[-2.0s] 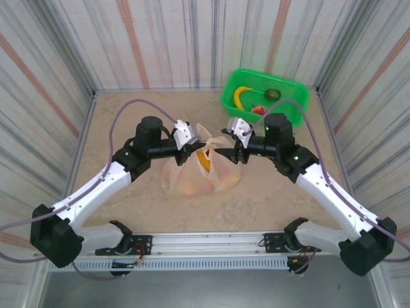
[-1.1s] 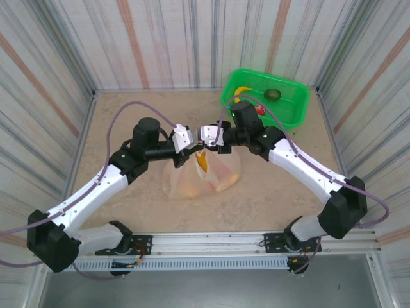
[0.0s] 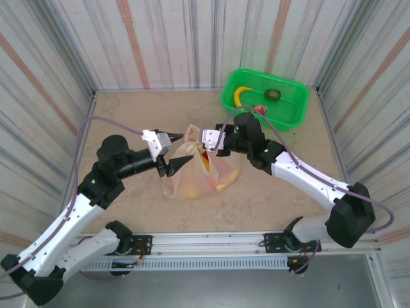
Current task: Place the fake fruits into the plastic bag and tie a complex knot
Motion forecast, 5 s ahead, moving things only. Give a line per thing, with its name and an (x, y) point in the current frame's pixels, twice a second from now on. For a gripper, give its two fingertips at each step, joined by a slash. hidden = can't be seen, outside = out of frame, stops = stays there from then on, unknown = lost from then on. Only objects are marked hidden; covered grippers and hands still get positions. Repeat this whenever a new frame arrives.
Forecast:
translucent peach plastic bag: (199, 169) (194, 169) (190, 169) stops
robot's left gripper: (183, 137)/(192, 156) (173, 125)/(182, 132) (180, 144)/(187, 145) (180, 154)/(186, 155) (175, 152)/(178, 152) (173, 141)/(179, 143) (180, 137)/(185, 141) (184, 138)/(189, 143) (187, 140)/(193, 145) (193, 137)/(195, 139) (193, 138)/(193, 138)
robot's right gripper: (203, 136)/(203, 136) (195, 138)/(195, 138) (192, 138)/(192, 138) (192, 136)/(192, 136) (194, 137)/(194, 137) stops

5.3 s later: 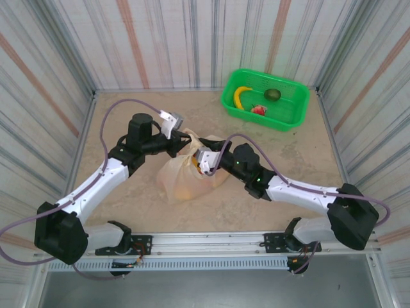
robot's right gripper: (198, 145)/(200, 139) (209, 148)/(213, 139) (204, 164)/(211, 154) (187, 173)/(198, 162) (183, 161)/(192, 156) (203, 154)/(203, 154) (221, 147)/(221, 147) (206, 158)/(216, 152) (196, 160)/(204, 155) (199, 157)/(200, 157) (211, 157)/(211, 157)

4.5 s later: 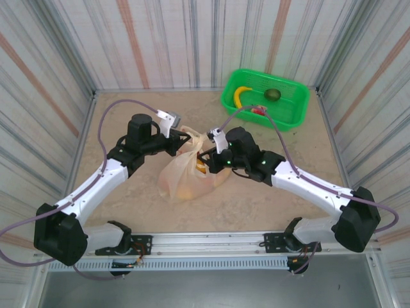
translucent peach plastic bag: (193, 168) (194, 168) (196, 167) (201, 165) (201, 165) (201, 165) (201, 165) (202, 162) (204, 159) (207, 160) (210, 161)
robot's left gripper: (190, 137)/(190, 137) (190, 136)/(190, 136) (189, 135)/(189, 135) (178, 129)/(189, 134) (192, 134)/(195, 135) (190, 138)/(196, 141) (199, 137)/(201, 138) (188, 132)/(188, 132) (172, 125)/(172, 125) (156, 132)/(156, 132) (155, 146)/(155, 146)
robot's right gripper: (199, 157)/(200, 157) (210, 157)/(211, 157) (216, 139)/(216, 138) (219, 142)/(219, 142) (218, 145)/(218, 145) (217, 144)/(217, 144) (216, 144)/(216, 144) (222, 140)/(222, 140) (228, 130)/(228, 130) (245, 137)/(245, 137) (253, 149)/(253, 149)

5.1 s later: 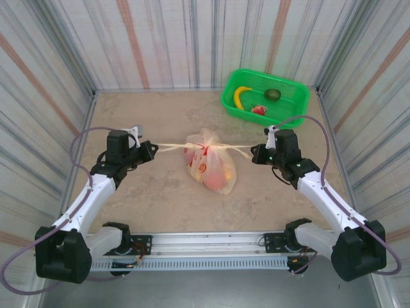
robot's left gripper: (155, 147)/(155, 147) (151, 142)/(151, 142) (162, 149)/(162, 149) (146, 137)/(167, 136) (135, 132)/(159, 136) (119, 146)/(142, 146) (124, 148)/(146, 148) (128, 142)/(149, 143) stops
robot's right gripper: (254, 149)/(254, 149) (254, 143)/(254, 143) (257, 149)/(257, 149) (253, 137)/(269, 138) (259, 141)/(281, 138) (267, 150)/(289, 151) (274, 144)/(294, 146) (271, 140)/(291, 141) stops

